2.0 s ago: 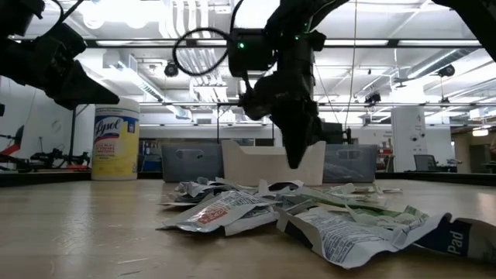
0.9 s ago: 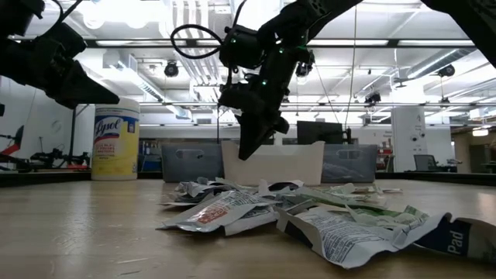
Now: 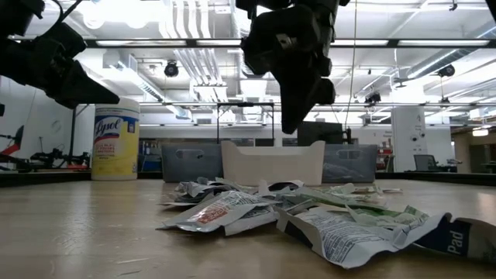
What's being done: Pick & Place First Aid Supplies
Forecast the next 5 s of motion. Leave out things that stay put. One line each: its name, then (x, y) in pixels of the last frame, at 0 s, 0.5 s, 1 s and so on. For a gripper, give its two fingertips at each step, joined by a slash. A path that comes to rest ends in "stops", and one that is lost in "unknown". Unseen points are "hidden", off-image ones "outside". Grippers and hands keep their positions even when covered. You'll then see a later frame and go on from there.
robot's right gripper: (290, 131)/(290, 132) (304, 151)/(305, 151) (291, 158)/(302, 160) (294, 165)/(307, 166) (288, 173)/(302, 175) (294, 195)/(308, 195) (316, 192)/(330, 192) (309, 170)/(323, 172) (312, 185)/(325, 186) (329, 202)/(337, 202) (325, 184)/(325, 184)

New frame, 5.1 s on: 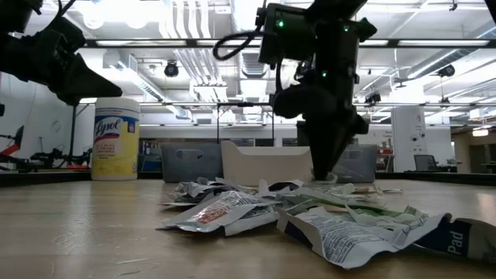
small pale packet: (324, 179) (242, 101) (265, 106) (280, 121) (277, 144) hidden hidden hidden hidden hidden hidden
robot's right gripper: (322, 178)/(323, 178) (242, 104)/(242, 104) (268, 108)/(268, 108) (280, 123)/(280, 123) (277, 149)/(278, 149) (272, 150)/(272, 150) (272, 152)/(274, 152) (274, 112)/(277, 113) (270, 65)/(270, 67) (290, 67)/(291, 68) (316, 114)/(316, 114)

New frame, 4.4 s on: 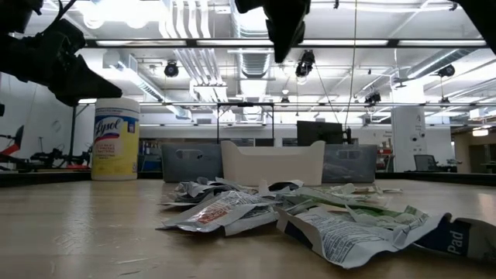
small white packet: hidden hidden hidden hidden hidden hidden hidden hidden (308, 190) (298, 148) (267, 114)
white and navy packet: (284, 188) (284, 188) (284, 188) (284, 188) (284, 188) (284, 188) (286, 188) (291, 188) stops
robot's right gripper: (282, 61)/(282, 61) (309, 106)/(309, 107) (313, 129)/(314, 130) (305, 130)/(307, 137) (309, 152)/(312, 158) (305, 176)/(308, 178) (304, 186)/(308, 188) (312, 198)/(314, 197) (311, 194)/(311, 194) (302, 145)/(302, 145) (206, 75)/(206, 75)

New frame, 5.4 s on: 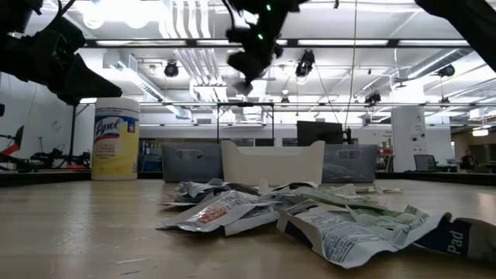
small white packet: (243, 88) (271, 126) hidden hidden hidden hidden hidden hidden hidden hidden hidden
robot's right gripper: (247, 86)/(248, 86) (272, 124)/(272, 124) (284, 152)/(284, 152) (284, 157)/(284, 157) (279, 156)/(279, 156) (279, 157)/(279, 157) (269, 142)/(272, 142) (291, 111)/(294, 115) (316, 114)/(316, 120) (341, 130)/(338, 135) (296, 141)/(294, 148)

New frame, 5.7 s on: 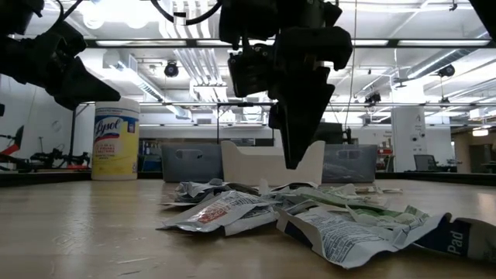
white and navy packet: (294, 188) (294, 192) (295, 193) (297, 192) (302, 188) (292, 171) (287, 160) (285, 151) (283, 142) hidden hidden
robot's right gripper: (299, 159)/(295, 167) (312, 193)/(309, 197) (310, 194)/(309, 196) (310, 193)/(309, 194) (319, 191)/(319, 191) (304, 173)/(304, 173) (230, 113)/(230, 114) (259, 113)/(259, 113) (286, 142)/(286, 142) (288, 149)/(288, 149) (284, 156)/(284, 155)

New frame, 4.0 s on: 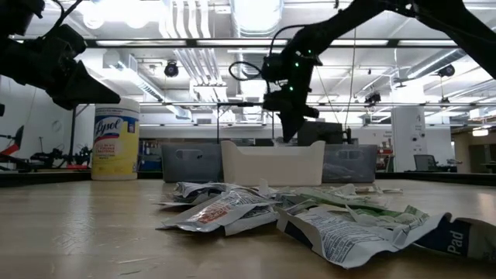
robot's right gripper: (286, 142)/(286, 142) (288, 149)/(288, 149) (284, 156)/(284, 155) (283, 155)/(283, 154) (283, 118)/(284, 119) (278, 46)/(277, 52) (343, 65)/(339, 72) (370, 105)/(365, 113) (380, 121)/(374, 129) (457, 92)/(438, 117) (491, 118)/(457, 152)

